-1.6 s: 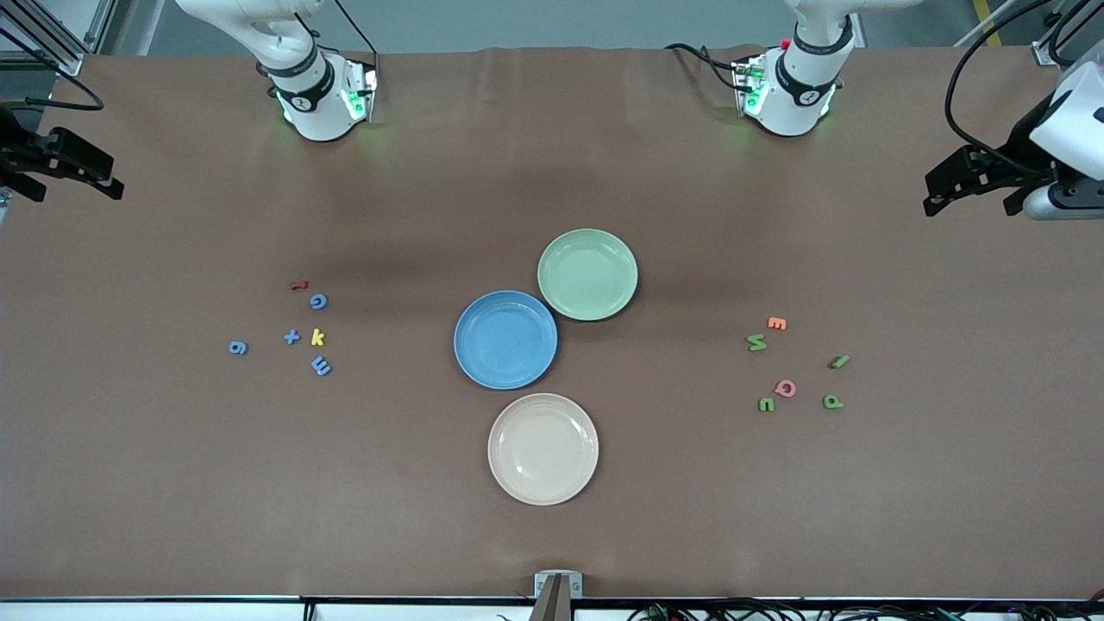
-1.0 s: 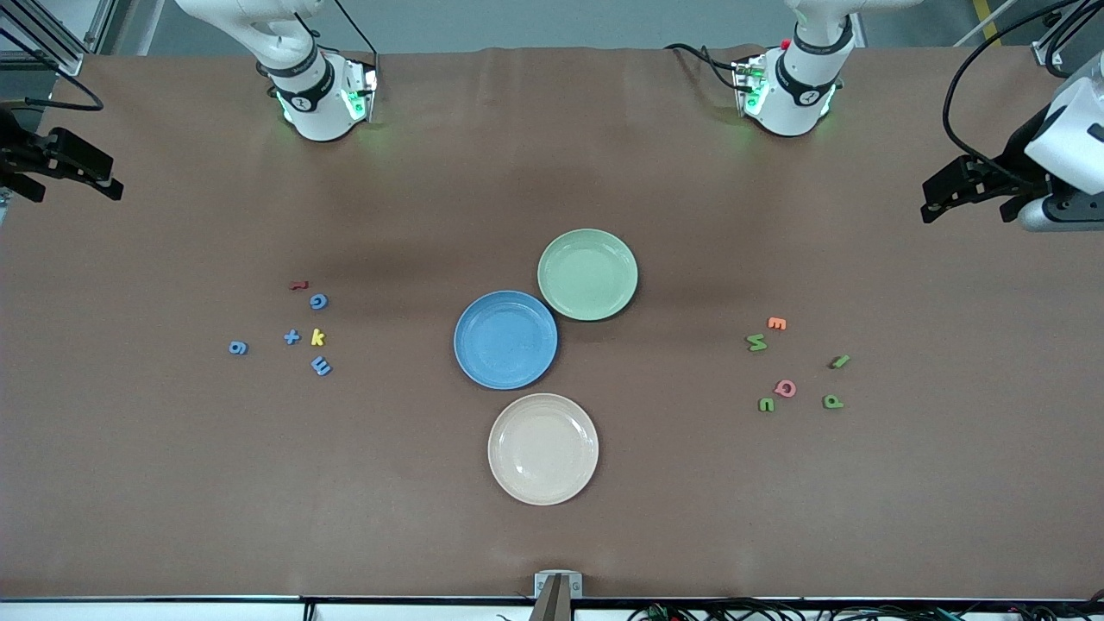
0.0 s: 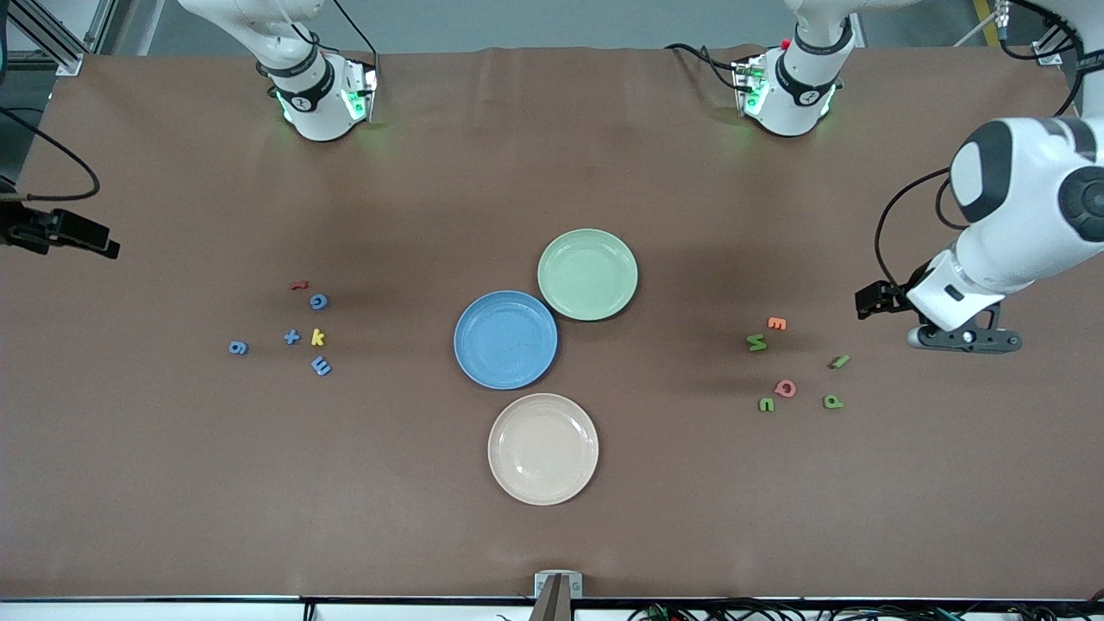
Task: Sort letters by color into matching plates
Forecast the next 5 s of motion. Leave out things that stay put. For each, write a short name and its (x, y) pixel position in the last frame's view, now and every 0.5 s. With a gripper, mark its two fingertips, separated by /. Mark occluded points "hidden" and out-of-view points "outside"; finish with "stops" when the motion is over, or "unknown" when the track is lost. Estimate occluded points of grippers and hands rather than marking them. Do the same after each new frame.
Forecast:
green letter B: (840, 361) (840, 361) (840, 361) (840, 361) hidden hidden hidden hidden hidden hidden (586, 260)
robot's left gripper: (862, 316)/(918, 319) (843, 348)/(890, 354) (831, 357)/(868, 366) (829, 359)/(858, 368) (837, 362)/(846, 365) (851, 364)/(856, 366) (802, 337)/(807, 338) (732, 304)/(737, 305) (660, 274)/(665, 273) (617, 269)/(622, 268) (601, 274)/(624, 268)
robot's right gripper: (53, 250)/(117, 253) (91, 301)/(149, 305) (132, 336)/(182, 340) (181, 341)/(220, 344) (206, 347)/(240, 349) (215, 347)/(247, 349) (222, 348)/(248, 350) (227, 350)/(243, 351) (234, 348)/(251, 350) (308, 351)/(324, 357) (408, 347)/(423, 356)

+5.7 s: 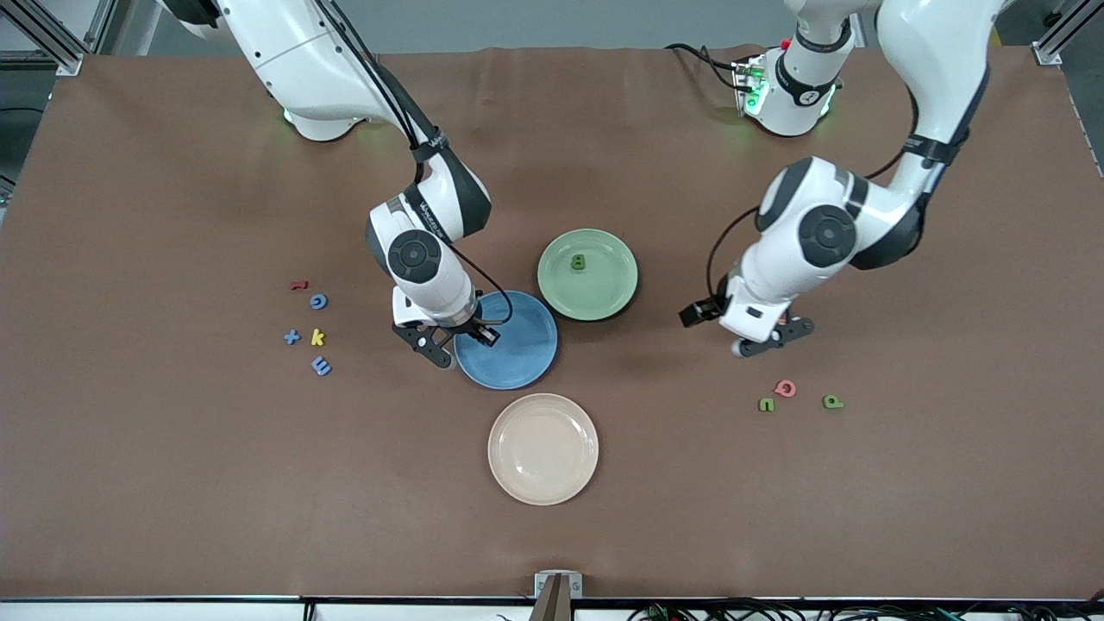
robot's left gripper: (692, 323)/(735, 308) (744, 338)/(783, 326) (739, 345)/(771, 334) (747, 345)/(777, 336) (744, 345)/(772, 337) (742, 344)/(768, 337) (745, 344)/(760, 340) (728, 341)/(743, 336) (698, 326)/(714, 321) (640, 295)/(655, 289) (608, 273)/(623, 265)
robot's right gripper: (472, 330)/(486, 340) (476, 331)/(490, 341) (477, 332)/(491, 342) (466, 329)/(500, 354) (431, 339)/(470, 361) (345, 357)/(389, 369) (303, 364)/(347, 366) (280, 362)/(320, 369) (293, 354)/(325, 374) stops

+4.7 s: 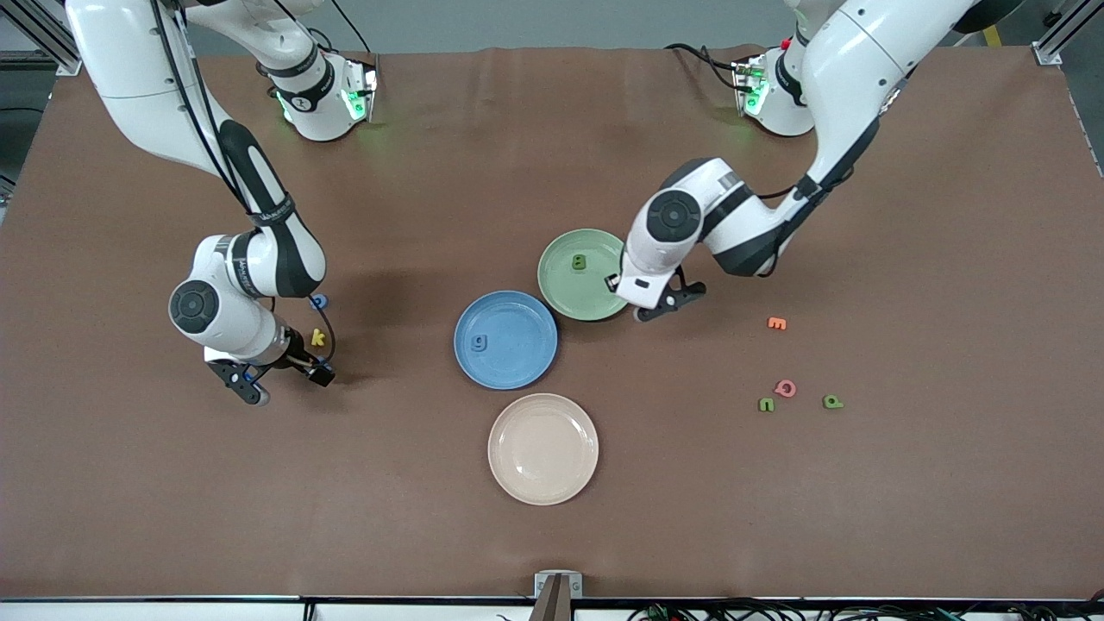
robot's left gripper: (625, 286)/(640, 279) (605, 270)/(619, 263) (586, 278)/(621, 258) (635, 327)/(673, 302) (697, 360)/(738, 349) (749, 386)/(779, 385) (767, 399)/(790, 400) (759, 403)/(782, 403) (755, 402)/(776, 403) (761, 406)/(773, 406) (726, 382)/(739, 382)
robot's right gripper: (298, 351)/(329, 377) (307, 351)/(333, 377) (313, 355)/(334, 376) (309, 356)/(332, 376) (311, 359)/(330, 376) (315, 363)/(328, 375) (336, 356)/(351, 368) (418, 347)/(432, 360) (490, 328)/(502, 342) (523, 331)/(535, 346) (527, 331)/(539, 346)

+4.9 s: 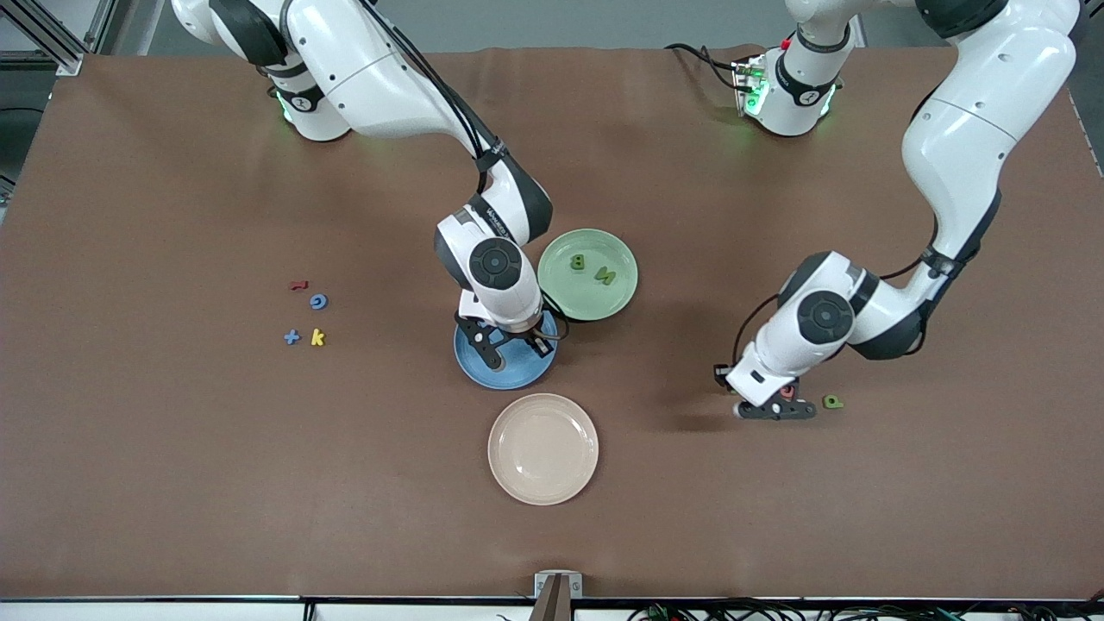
robot's left gripper: (731, 387)/(743, 387) (680, 344)/(693, 342) (628, 304)/(640, 301) (588, 274)/(600, 271) (575, 284)/(606, 273) (626, 329)/(668, 312) (725, 373)/(769, 360) (794, 391)/(835, 384) (825, 392)/(860, 391) stops
robot's right gripper: (528, 331)/(539, 346) (520, 328)/(540, 353) (505, 331)/(534, 365) (457, 344)/(497, 369) (384, 349)/(429, 363) (306, 350)/(351, 353) (252, 350)/(297, 345) (255, 339)/(298, 328) (272, 338)/(310, 327) stops

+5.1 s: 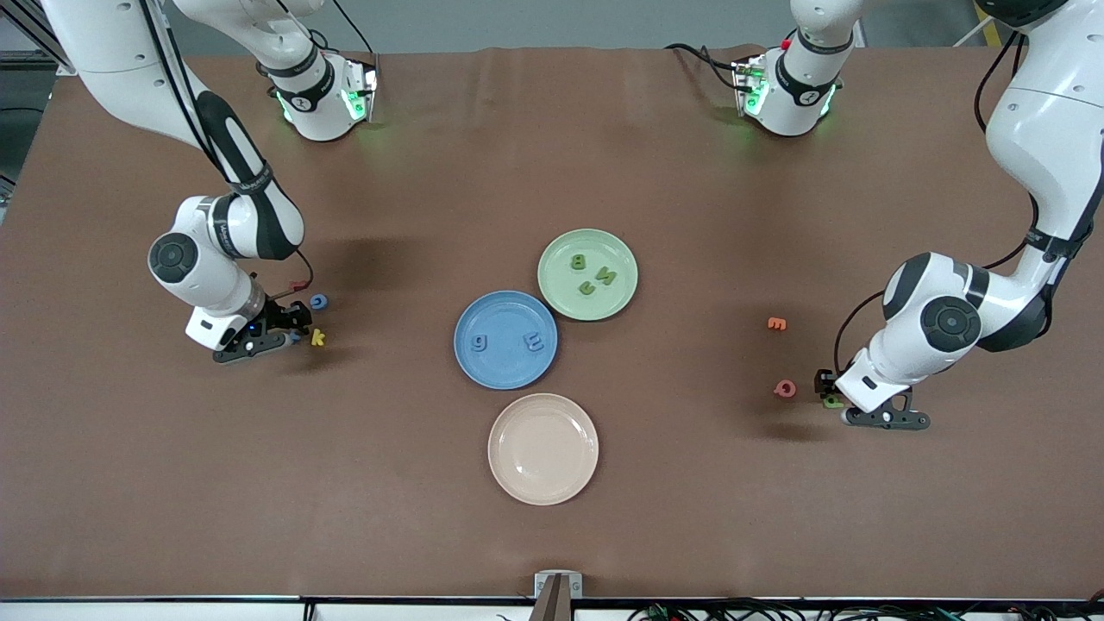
robot's left gripper: (824, 394)/(856, 397) (823, 400)/(855, 403) (829, 404)/(860, 406) (825, 406)/(856, 408) (823, 406)/(853, 408) (826, 406)/(844, 408) (828, 408)/(847, 409) (797, 387)/(815, 388) (744, 356)/(763, 354) (672, 316)/(690, 312) (616, 285)/(632, 279)
robot's right gripper: (270, 341)/(304, 331) (273, 342)/(305, 333) (281, 342)/(295, 338) (282, 341)/(294, 338) (321, 334)/(333, 334) (433, 322)/(446, 326) (496, 316)/(508, 322) (512, 303)/(523, 310) (512, 305)/(522, 311) (513, 307)/(523, 313) (509, 299)/(538, 315)

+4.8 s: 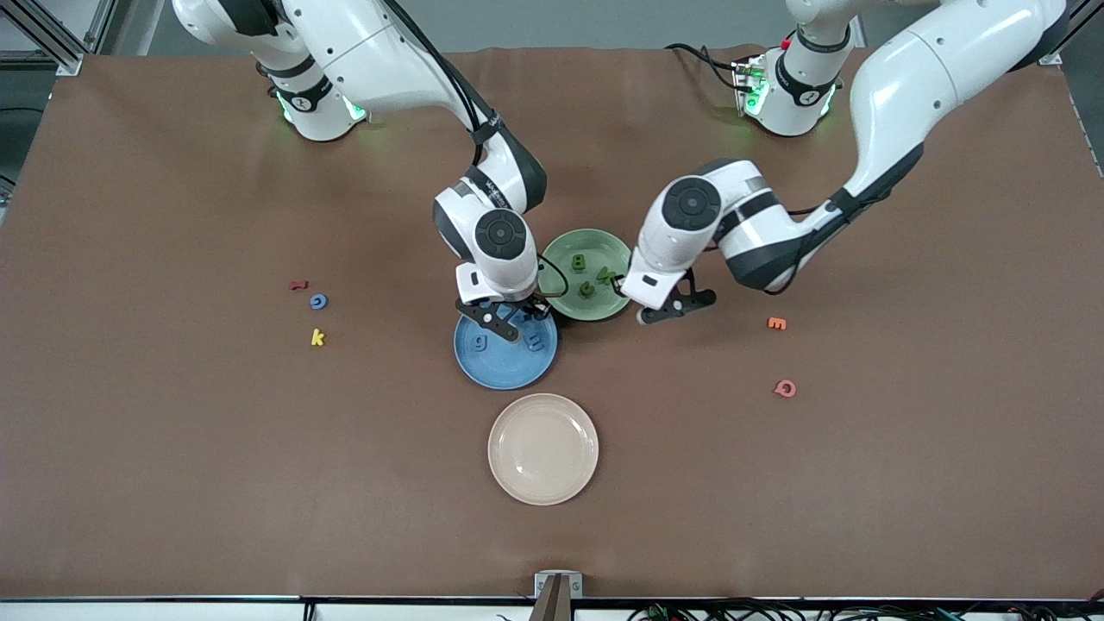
robot's left gripper: (632, 294)/(649, 289) (600, 275)/(616, 269) (584, 257)/(599, 250) (577, 268)/(613, 248) (611, 320)/(653, 297) (678, 356)/(722, 335) (717, 382)/(763, 361) (766, 401)/(815, 380) (832, 393)/(886, 373) (877, 373)/(935, 353) (900, 308)/(963, 289)
robot's right gripper: (512, 302)/(531, 313) (495, 305)/(532, 327) (449, 314)/(489, 337) (388, 313)/(432, 332) (329, 305)/(375, 314) (301, 306)/(347, 304) (284, 305)/(328, 297) (291, 306)/(333, 297) stops

